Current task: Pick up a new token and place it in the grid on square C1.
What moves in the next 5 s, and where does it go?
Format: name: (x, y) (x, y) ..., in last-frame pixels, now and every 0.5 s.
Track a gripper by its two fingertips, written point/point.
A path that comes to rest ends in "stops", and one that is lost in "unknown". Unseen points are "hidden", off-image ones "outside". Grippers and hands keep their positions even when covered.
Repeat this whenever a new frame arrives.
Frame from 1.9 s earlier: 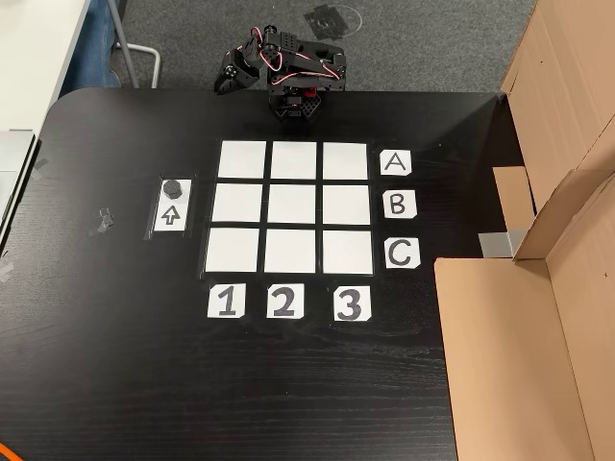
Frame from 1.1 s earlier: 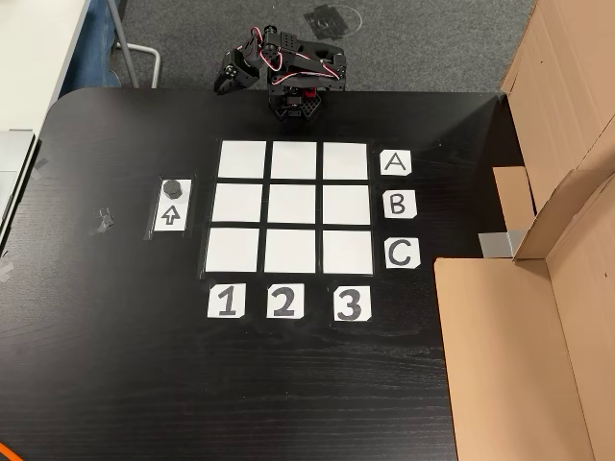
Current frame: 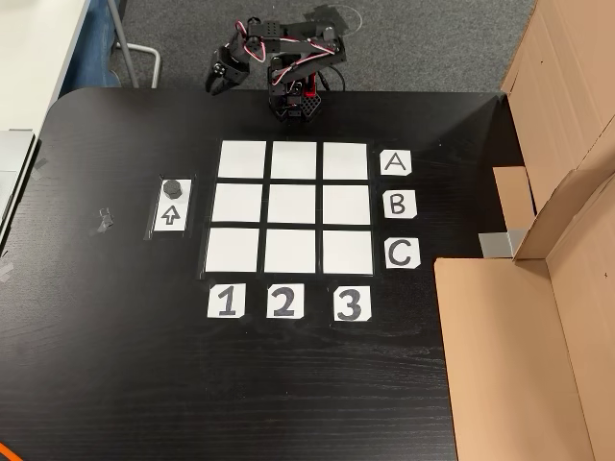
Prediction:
gripper: (210, 93)/(208, 91) (185, 84)/(170, 79) (182, 96)/(153, 96) (171, 107)/(138, 112) (173, 134)/(141, 147) (173, 148)/(137, 167) (183, 170)/(148, 194) (186, 173)/(141, 199) (184, 173)/(138, 196) (186, 177)/(141, 201) (187, 180)/(152, 199)

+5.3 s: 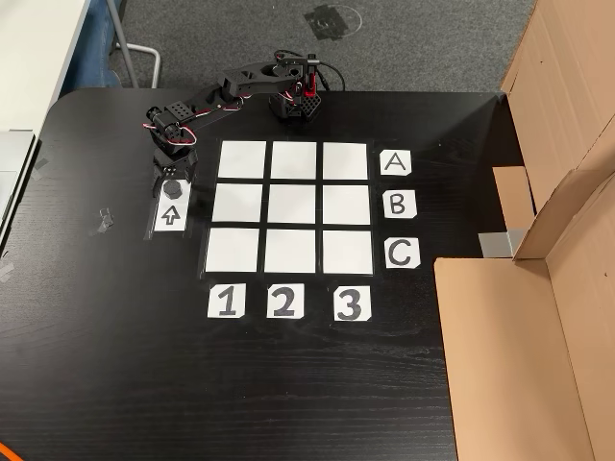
dark round token: (172, 189) (175, 187) (178, 184) (173, 179) (185, 188) (203, 201) (212, 212) (218, 221) (225, 231) (227, 234) (229, 240)
gripper: (187, 181)/(159, 197) (186, 183)/(170, 191) (186, 183)/(173, 189) (178, 178)/(165, 184) (193, 188)/(181, 196) (210, 200)/(200, 209) (222, 214)/(212, 222) (225, 226)/(216, 235) (228, 230)/(219, 239) (234, 233)/(226, 242) (235, 233)/(224, 245)

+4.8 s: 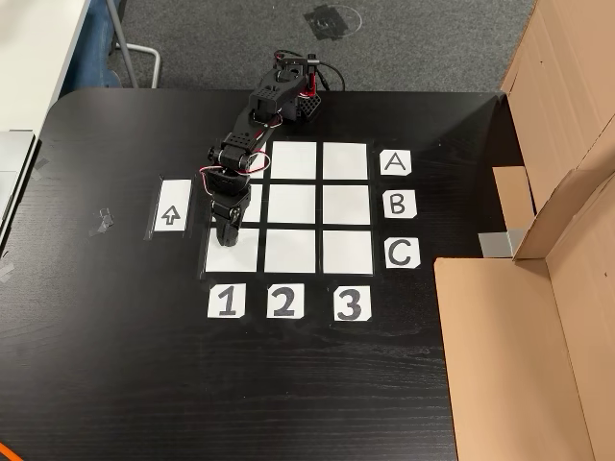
gripper: (235, 233)/(225, 244) (235, 233)/(222, 247) (222, 216)/(202, 231) (180, 176)/(152, 183) (138, 123)/(104, 116) (136, 95)/(108, 82) (167, 97)/(163, 96) (197, 107)/(197, 107) (215, 113)/(214, 113) (221, 113)/(221, 113) (223, 113)/(223, 113)

